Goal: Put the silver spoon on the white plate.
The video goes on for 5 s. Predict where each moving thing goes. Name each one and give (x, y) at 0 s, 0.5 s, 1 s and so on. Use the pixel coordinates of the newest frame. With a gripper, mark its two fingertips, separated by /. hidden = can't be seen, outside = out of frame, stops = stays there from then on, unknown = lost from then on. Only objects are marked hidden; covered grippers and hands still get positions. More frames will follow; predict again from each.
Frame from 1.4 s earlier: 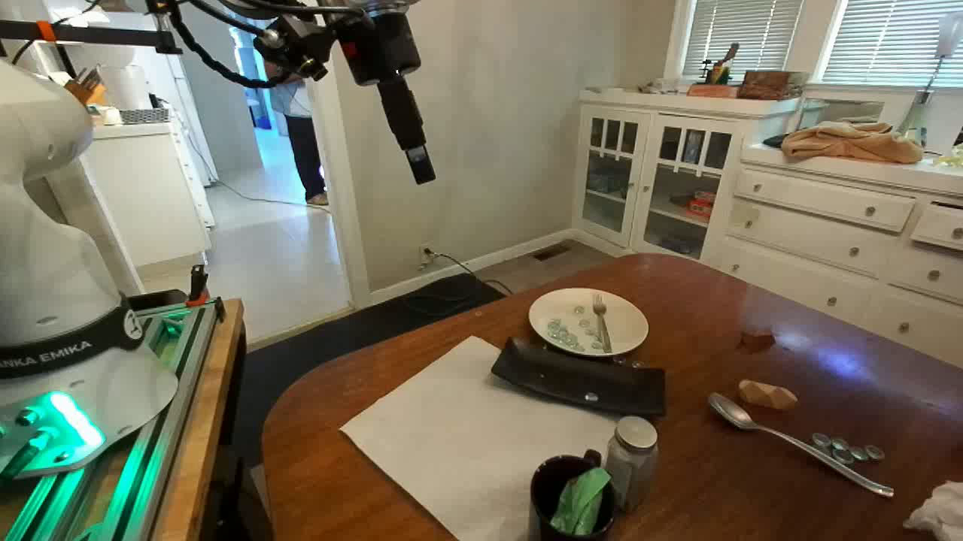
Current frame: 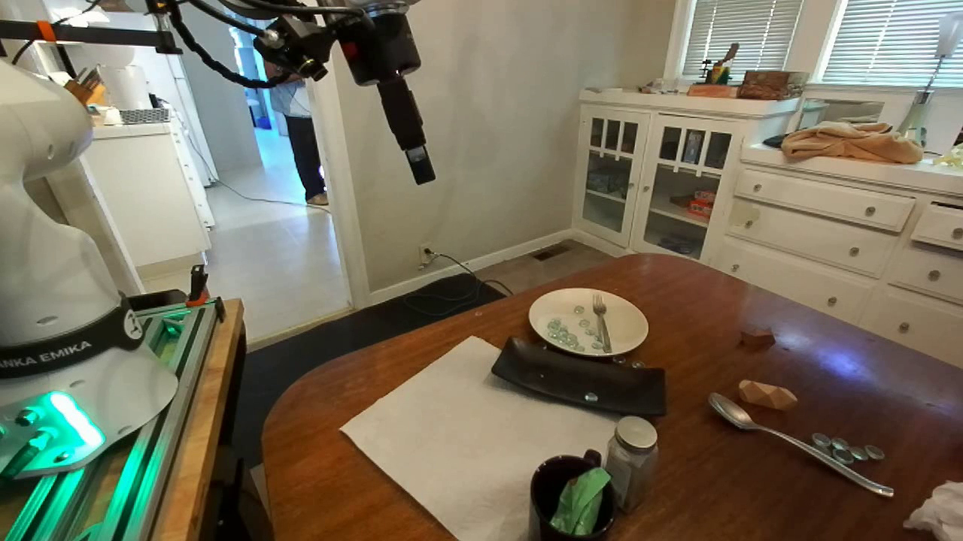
gripper: (428, 181)/(425, 174) (428, 181)/(425, 174) (428, 181)/(425, 174) (428, 181)/(425, 174) (447, 185)/(450, 172) (511, 221)/(524, 197) (628, 278)/(641, 246) (704, 333)/(713, 294) (688, 340)/(711, 304) (624, 342)/(653, 320) (609, 334)/(635, 321)

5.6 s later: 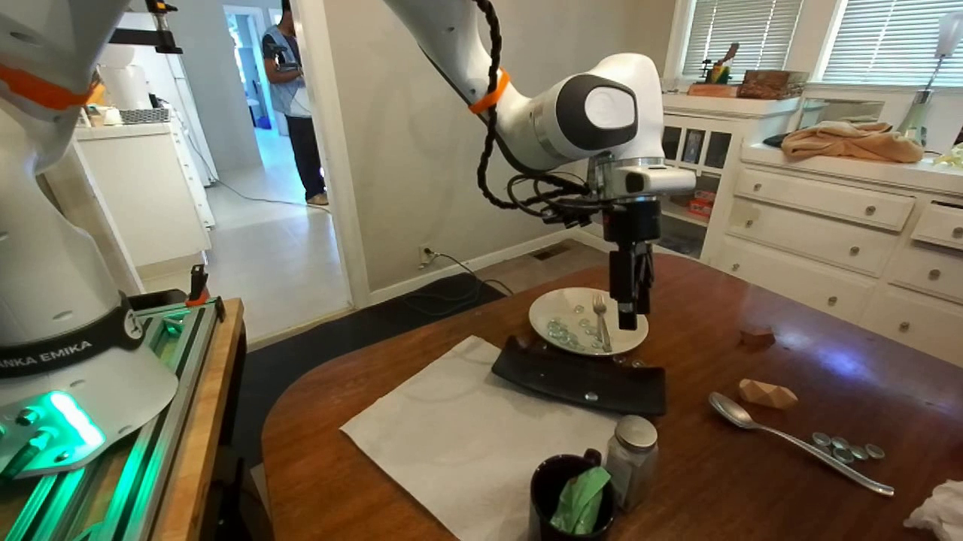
silver spoon: (793, 440) (793, 440) (793, 440) (793, 440) (793, 440) (793, 440) (793, 440) (793, 440) (793, 440) (802, 440) (832, 403)
gripper: (631, 330)/(643, 316) (683, 349)/(678, 319) (778, 446)/(749, 385) (809, 468)/(782, 405) (819, 479)/(807, 420) (812, 477)/(813, 426) (798, 479)/(806, 433) (791, 454)/(796, 425) (788, 455)/(790, 432) (800, 450)/(800, 443) (836, 414)/(837, 408)

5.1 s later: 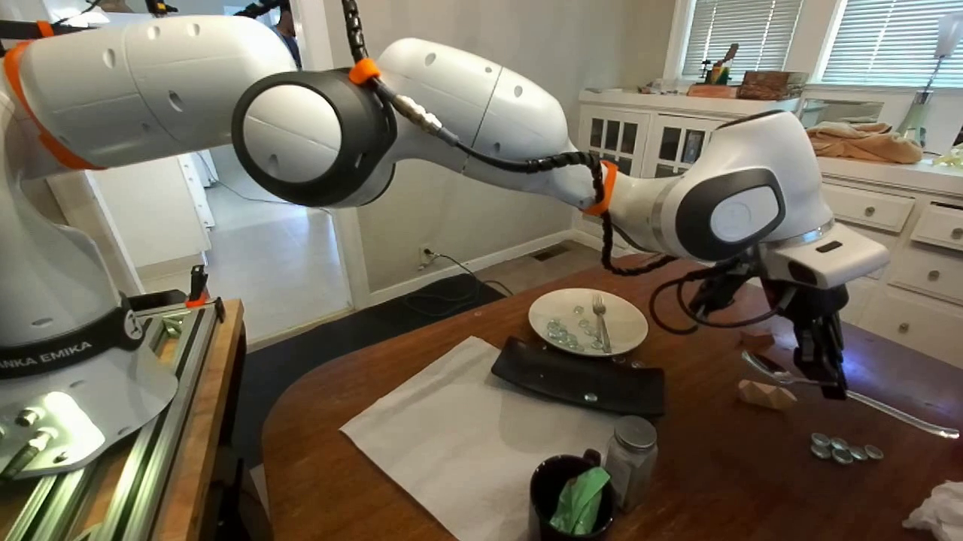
silver spoon: (841, 391) (788, 329) (788, 310) (763, 238) (709, 230) (655, 228) (637, 245) (620, 262) (617, 278) (616, 293) (618, 304)
gripper: (839, 400)/(840, 394) (787, 336)/(787, 331) (787, 318)/(788, 314) (766, 243)/(765, 239) (719, 215)/(718, 212) (654, 235)/(653, 232) (613, 261)/(613, 258) (624, 267)/(623, 263) (623, 272)/(622, 269) (616, 298)/(616, 294) (622, 305)/(622, 302)

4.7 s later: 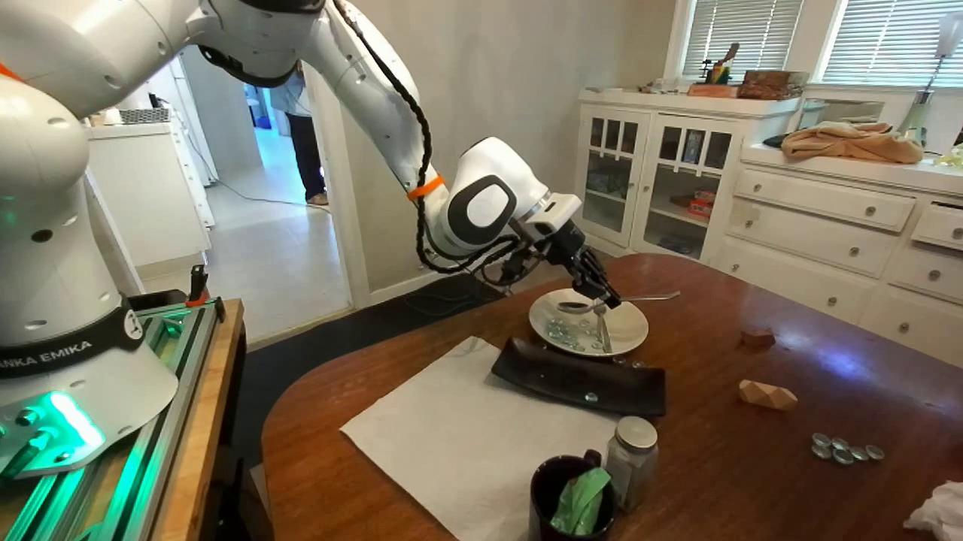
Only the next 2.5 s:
silver spoon: (615, 301) (620, 306) (622, 314) (621, 323) stops
gripper: (615, 305)/(615, 301) (625, 308)/(625, 304) (621, 317)/(622, 313) (620, 327)/(621, 323) (619, 332)/(626, 315) (631, 272)/(635, 243)

